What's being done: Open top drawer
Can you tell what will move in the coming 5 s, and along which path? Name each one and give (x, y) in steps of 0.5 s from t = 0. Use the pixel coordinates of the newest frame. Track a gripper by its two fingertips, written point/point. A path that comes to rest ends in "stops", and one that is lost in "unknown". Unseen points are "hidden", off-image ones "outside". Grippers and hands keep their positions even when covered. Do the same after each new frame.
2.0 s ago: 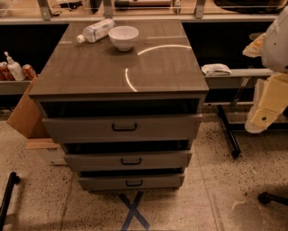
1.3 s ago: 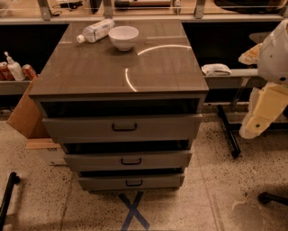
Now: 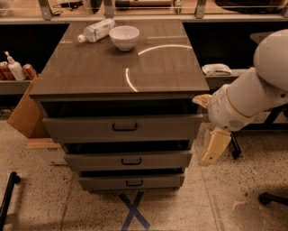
gray drawer with black handle: (122, 122) (122, 122) (122, 122) (122, 122) (122, 122) (122, 122) (122, 122) (122, 125) (122, 130) stops
white gripper with yellow fingers: (193, 100)/(203, 163) (181, 111)/(190, 170) (177, 115)/(185, 171) (175, 113)/(183, 166) (172, 112)/(179, 162) (169, 111)/(176, 158) (166, 111)/(171, 154) (167, 118)/(169, 144) (167, 128)/(169, 143) stops

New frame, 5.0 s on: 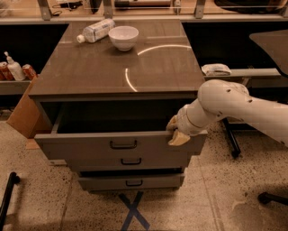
gray drawer with black handle: (122, 130) (122, 129) (122, 129) (122, 129) (121, 131) (121, 135) (120, 143) (120, 144) stops
white gripper with yellow fingers: (166, 129)/(169, 144) (165, 121)/(169, 148) (167, 110)/(176, 161) (164, 115)/(177, 167) (162, 125)/(172, 165) (162, 138)/(168, 163) (164, 154)/(168, 169) (164, 156)/(169, 172) (164, 158)/(169, 174) (164, 159)/(168, 175) (163, 160)/(168, 176)

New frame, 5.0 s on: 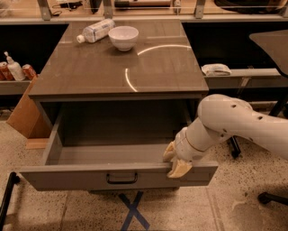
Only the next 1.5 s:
white gripper with yellow fingers: (163, 160)/(168, 176) (163, 159)/(167, 176) (161, 148)/(171, 182) (160, 137)/(174, 189)

